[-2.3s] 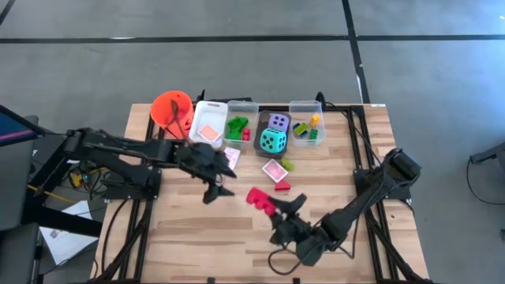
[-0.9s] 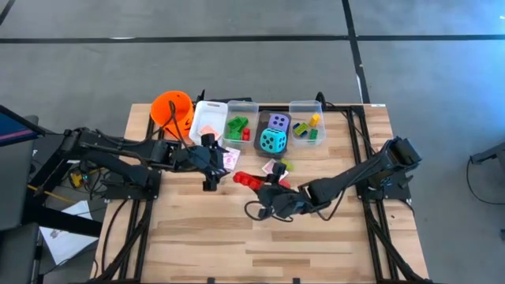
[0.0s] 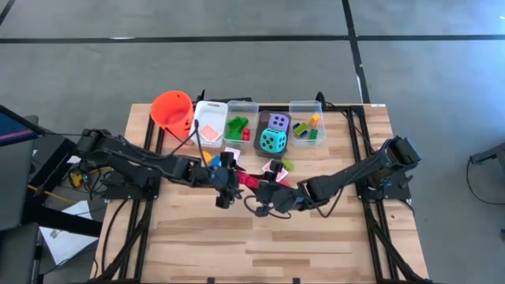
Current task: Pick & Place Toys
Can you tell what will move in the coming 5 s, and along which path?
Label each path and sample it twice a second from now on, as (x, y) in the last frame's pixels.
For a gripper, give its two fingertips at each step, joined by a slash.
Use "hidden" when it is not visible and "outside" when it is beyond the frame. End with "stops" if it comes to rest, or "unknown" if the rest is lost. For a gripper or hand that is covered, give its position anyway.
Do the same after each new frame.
large red toy brick: (247, 181) (242, 176) (226, 144) (236, 119) (239, 118) (244, 119) stops
white and pink card box: (230, 159) (230, 159) (230, 159) (230, 159) (230, 159) (230, 159) (230, 159) (230, 159) (230, 159) (230, 159) (235, 176)
robot's left gripper: (245, 171)/(244, 189) (243, 174)/(242, 181) (219, 137)/(221, 144) (228, 108)/(231, 114) (230, 105)/(236, 117) (230, 124)/(234, 138) (225, 157)/(227, 173) (227, 154)/(229, 160) (231, 157)/(231, 157) (232, 157)/(232, 157) (236, 178)/(236, 178)

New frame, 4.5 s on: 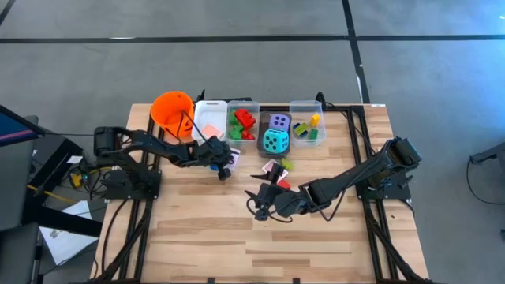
white and pink card box: (230, 159) (235, 176) (227, 199) (221, 218) stops
robot's left gripper: (232, 157)/(232, 157) (236, 178)/(236, 178) (221, 220)/(221, 220) (229, 217)/(229, 218) (219, 203)/(219, 203) (216, 200)/(216, 201) (219, 198)/(219, 198) (217, 194)/(217, 194) stops
robot's right gripper: (246, 190)/(251, 176) (246, 190)/(251, 176) (246, 193)/(250, 179) (249, 221)/(247, 206) (248, 220)/(245, 205) (252, 205)/(250, 191) (238, 205)/(234, 193) (236, 210)/(230, 200) (238, 213)/(229, 197) (234, 222)/(224, 204) (234, 221)/(226, 202)

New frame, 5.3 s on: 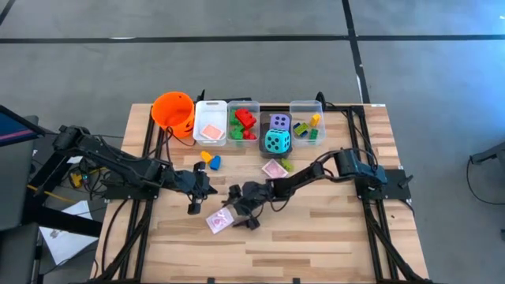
white and pink card box: (220, 220) (219, 220) (214, 209) (213, 166) (213, 123) (208, 143) (203, 159) (206, 152) (206, 151) (204, 156) (200, 148)
robot's left gripper: (217, 192)/(217, 192) (217, 193)/(217, 193) (214, 186)/(214, 186) (196, 163)/(196, 163) (190, 151)/(190, 151) (195, 150)/(195, 150) (206, 160)/(206, 165) (209, 156)/(210, 170) (202, 150)/(202, 164) (201, 147)/(201, 154) (197, 141)/(197, 143)
robot's right gripper: (233, 226)/(224, 208) (232, 225)/(225, 210) (226, 216)/(222, 201) (215, 185)/(216, 171) (217, 130)/(225, 119) (209, 154)/(212, 139) (211, 169)/(213, 154) (212, 163)/(215, 148) (213, 160)/(217, 146) (210, 167)/(213, 152) (209, 164)/(213, 147)

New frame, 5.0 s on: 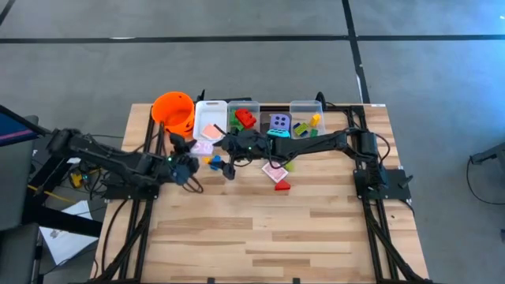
white and pink card box: (200, 148) (197, 129) (202, 128) (207, 126) (211, 125) stops
robot's left gripper: (197, 141)/(197, 143) (191, 124)/(192, 127) (200, 117)/(204, 124) (200, 116)/(206, 125) (201, 119)/(209, 127) (203, 122)/(211, 131) (218, 144)/(222, 155) (220, 151)/(224, 161) (228, 151)/(231, 162) (241, 154)/(244, 165) (241, 152)/(244, 163)
robot's right gripper: (209, 164)/(213, 147) (216, 166)/(220, 149) (223, 184)/(225, 166) (233, 185)/(234, 168) (259, 199)/(254, 182) (262, 203)/(252, 188) (264, 203)/(263, 185) (286, 210)/(288, 190) (288, 206)/(292, 190) (279, 203)/(286, 188) (279, 195)/(287, 182)

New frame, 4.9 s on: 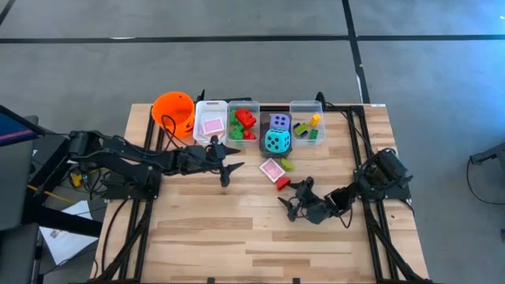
red triangular block: (282, 183) (286, 178) (286, 177) (289, 174) (292, 171) (294, 168) (309, 133) (311, 129) (306, 132) (302, 135) (301, 136)
robot's left gripper: (241, 152)/(244, 163) (241, 153)/(244, 163) (240, 154)/(243, 165) (240, 155)/(243, 165) (240, 155)/(243, 165) (239, 155)/(243, 166) (239, 155)/(243, 166) (239, 155)/(243, 166) (239, 155)/(243, 166) (242, 165)/(244, 176) (246, 167)/(247, 178)
robot's right gripper: (278, 197)/(286, 184) (285, 185)/(295, 175) (285, 182)/(295, 174) (289, 178)/(296, 173) (290, 180)/(292, 179) (292, 174)/(294, 172) (305, 139)/(308, 137) (307, 125)/(317, 123) (290, 144)/(302, 136) (282, 174)/(291, 163) (283, 164)/(293, 156)

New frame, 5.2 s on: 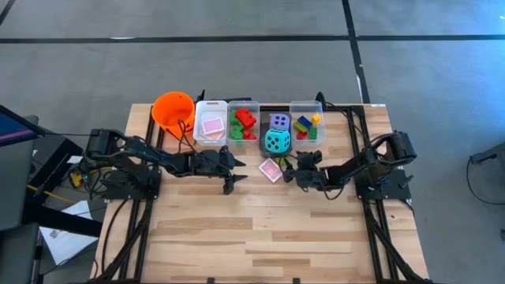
red-backed card box: (271, 170) (270, 172) (268, 175) (267, 178) (266, 180) (266, 180) (265, 180) (255, 178) (251, 178) (254, 180) (256, 181)
lime green block: (282, 163) (278, 163) (281, 164) (280, 167) (277, 167) (277, 168) (276, 169) hidden hidden hidden (270, 173)
robot's right gripper: (284, 159)/(295, 152) (281, 164)/(290, 157) (280, 176)/(287, 166) (278, 194)/(281, 181) (280, 181)/(288, 171) (279, 180)/(287, 170) (274, 176)/(282, 166) (259, 176)/(268, 167) (256, 177)/(264, 168) (262, 176)/(269, 168) (268, 173)/(273, 167)

